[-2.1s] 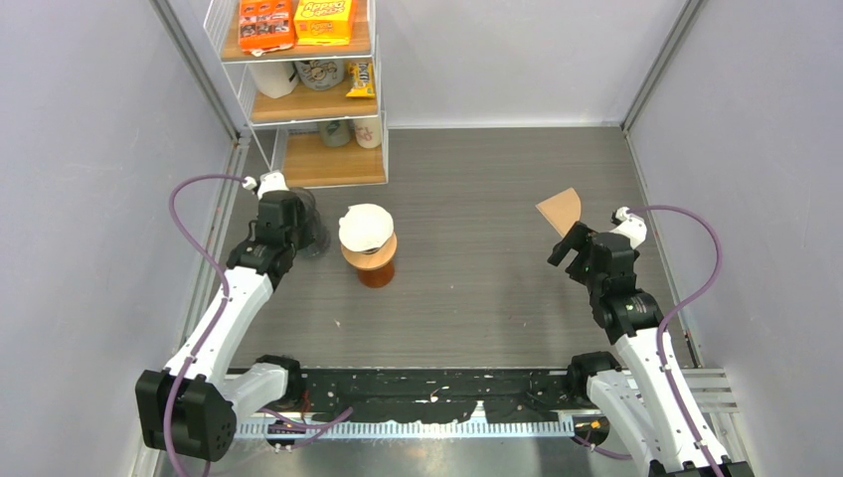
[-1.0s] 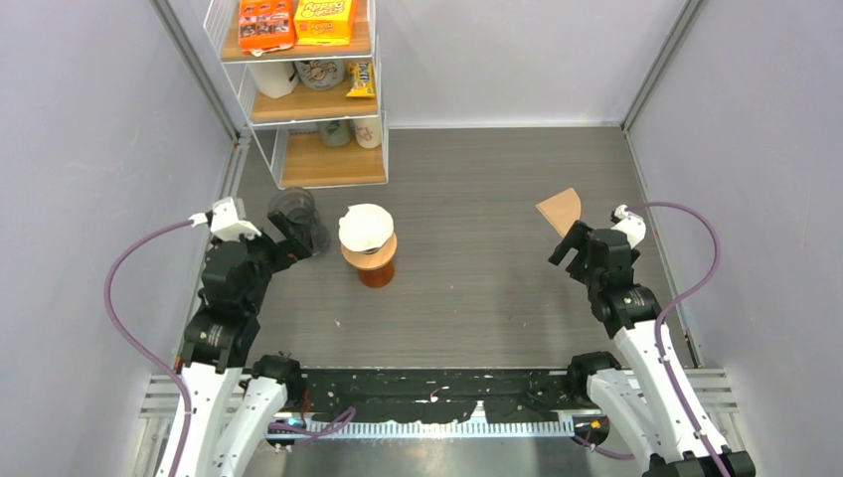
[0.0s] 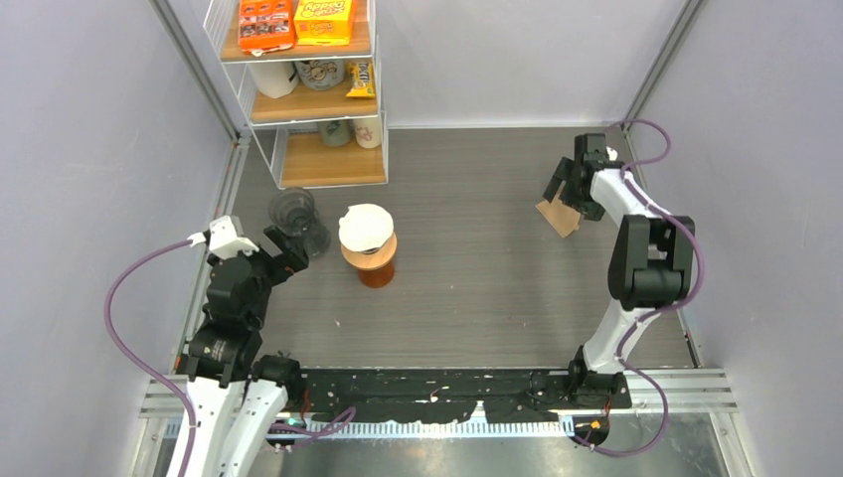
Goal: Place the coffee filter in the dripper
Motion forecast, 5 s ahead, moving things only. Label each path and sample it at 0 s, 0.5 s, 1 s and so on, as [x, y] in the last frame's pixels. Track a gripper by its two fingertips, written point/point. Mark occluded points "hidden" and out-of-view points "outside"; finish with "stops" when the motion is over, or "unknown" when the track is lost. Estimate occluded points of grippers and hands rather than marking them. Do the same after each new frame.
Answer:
brown paper coffee filter: [561, 211] [561, 211] [561, 211] [560, 210] [558, 216] [557, 214] [511, 222] [490, 230] [489, 231] [489, 231] [482, 241]
robot's left gripper: [262, 252]/[299, 235] [259, 255]/[296, 237] [257, 256]/[293, 238] [254, 256]/[290, 238] [254, 257]/[290, 238] [257, 256]/[294, 238] [288, 238]/[323, 235] [408, 233]/[430, 248] [467, 229]/[483, 240] [486, 244]/[486, 245] [475, 255]/[475, 256]
robot's right gripper: [553, 201]/[586, 216] [551, 209]/[581, 226] [555, 212]/[580, 227] [561, 217]/[576, 225] [564, 224]/[566, 225] [556, 218]/[558, 218] [516, 233]/[519, 233] [499, 245]/[500, 243] [495, 244]/[496, 242] [495, 243]/[496, 241] [496, 249]/[514, 239]

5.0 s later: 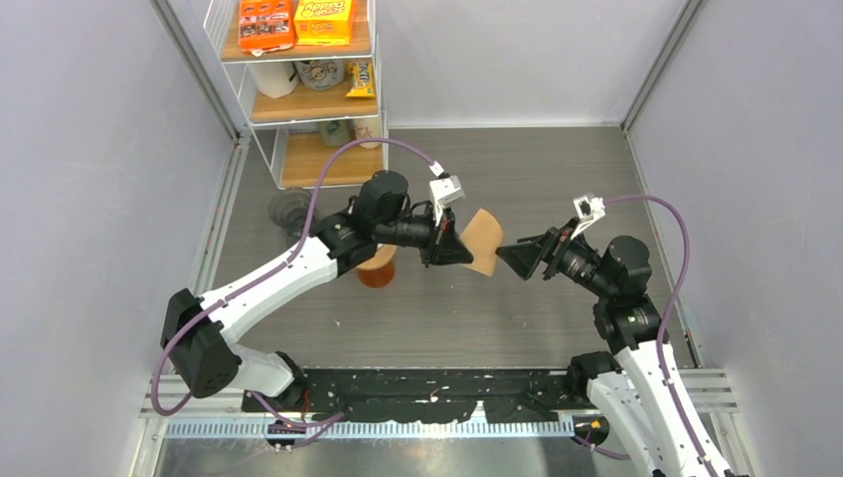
brown paper coffee filter: [481, 242] [477, 263] [477, 265] [479, 259] [484, 252] [487, 264] [488, 273] [488, 270] [491, 260] [494, 244] [500, 242]
robot's left gripper: [472, 258]/[473, 258] [464, 273]/[464, 274] [464, 272]/[464, 273] [469, 258]/[469, 258] [474, 260]/[474, 261] [475, 274]/[475, 274] [477, 279]/[477, 279] [477, 276]/[477, 276] [473, 256]/[479, 279] [439, 222]/[467, 243] [467, 221]/[501, 230]
robot's right gripper: [499, 249]/[519, 240] [511, 253]/[538, 244] [495, 271]/[513, 252] [494, 277]/[510, 255] [494, 269]/[512, 251] [492, 269]/[506, 247] [485, 281]/[489, 266] [483, 278]/[484, 275] [489, 265]/[489, 264] [495, 252]/[496, 252] [502, 248]/[503, 248]

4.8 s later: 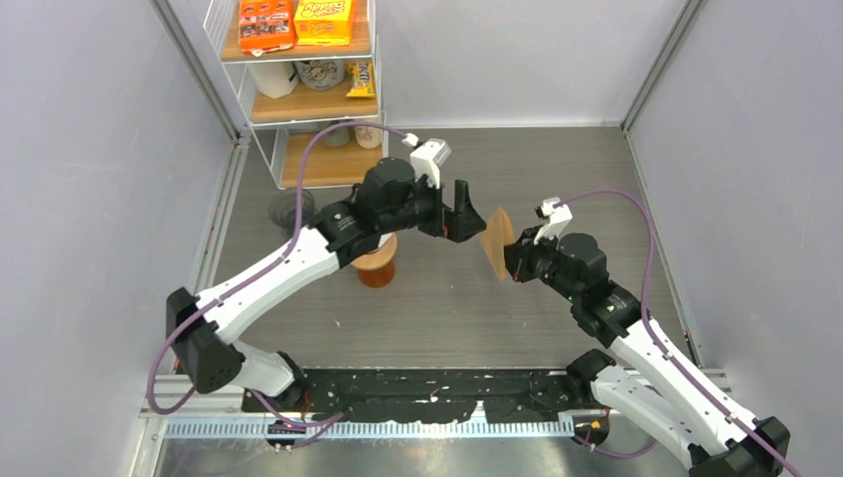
brown paper coffee filter: [498, 242] [503, 242] [503, 244] [503, 246] [502, 247] [501, 248] [499, 247] [497, 243] [444, 206] [372, 180] [311, 198]
robot's left gripper: [453, 214]/[486, 225] [473, 228]/[508, 235] [466, 222]/[502, 226] [474, 228]/[503, 232] [484, 233]/[495, 235] [480, 235]/[483, 235] [479, 235]/[481, 235] [477, 236]/[479, 236] [449, 197]/[450, 197] [327, 175]/[331, 174] [290, 207]/[290, 207]
robot's right gripper: [498, 250]/[499, 250] [502, 248]/[503, 248] [501, 248]/[502, 248] [505, 245]/[506, 245] [503, 243]/[504, 243] [515, 245]/[516, 245] [515, 245]/[517, 245] [496, 243]/[529, 241] [532, 233]/[567, 239] [546, 234]/[583, 246] [541, 239]/[579, 249]

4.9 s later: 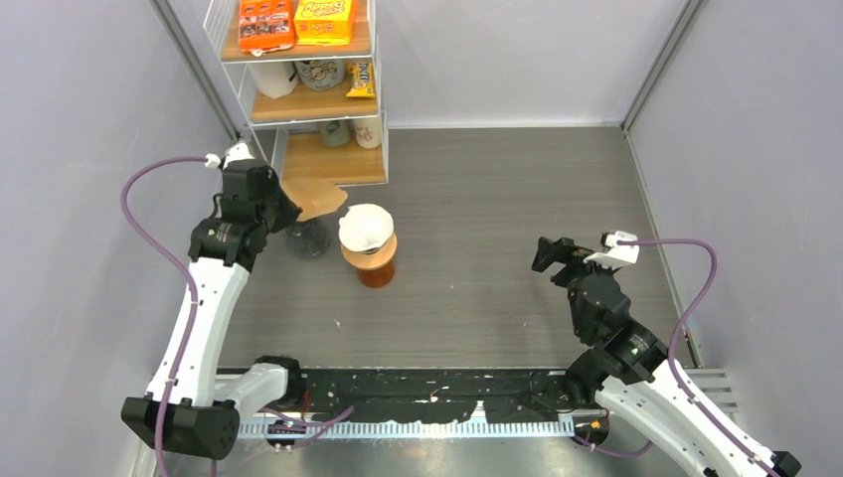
brown paper coffee filter: [314, 198] [301, 199] [296, 200] [297, 194] [300, 192] [301, 198] [296, 202] stops
robot's left gripper: [292, 206]/[293, 205] [279, 208]/[280, 207] [276, 219]/[277, 217] [275, 202]/[275, 202] [280, 205]/[281, 205] [282, 204]/[286, 204] [254, 193]/[291, 186] [250, 193]/[291, 174] [276, 202]/[294, 193] [284, 208]/[291, 205] [288, 211]/[293, 209]

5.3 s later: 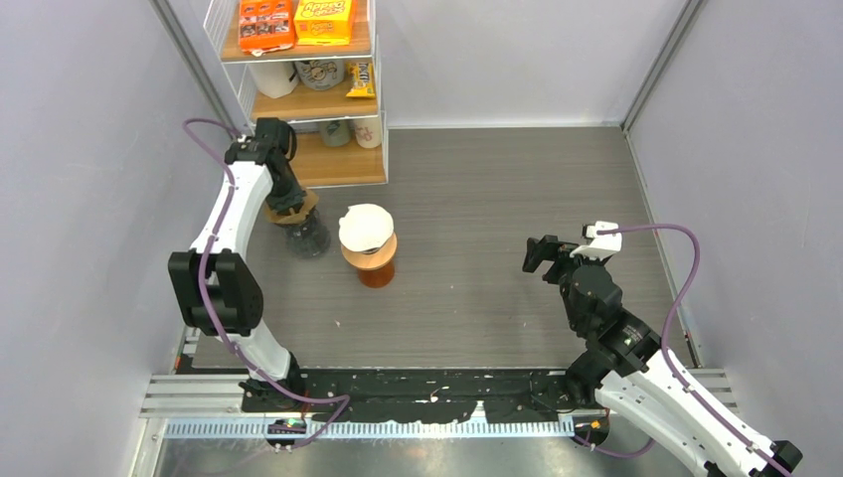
robot's left gripper: [291, 213]/[295, 211] [292, 217]/[297, 215] [290, 219]/[298, 216] [288, 221]/[301, 216] [283, 220]/[304, 212] [281, 218]/[304, 209] [283, 218]/[303, 211] [283, 218]/[302, 211] [280, 214]/[300, 206] [258, 198]/[295, 180] [249, 247]/[284, 225]
robot's right gripper: [530, 239]/[570, 245] [530, 240]/[570, 245] [530, 240]/[570, 245] [530, 240]/[570, 245] [530, 240]/[570, 245] [530, 240]/[570, 245] [530, 240]/[571, 245] [530, 240]/[571, 245] [530, 240]/[571, 245] [531, 239]/[571, 245] [549, 235]/[589, 246]

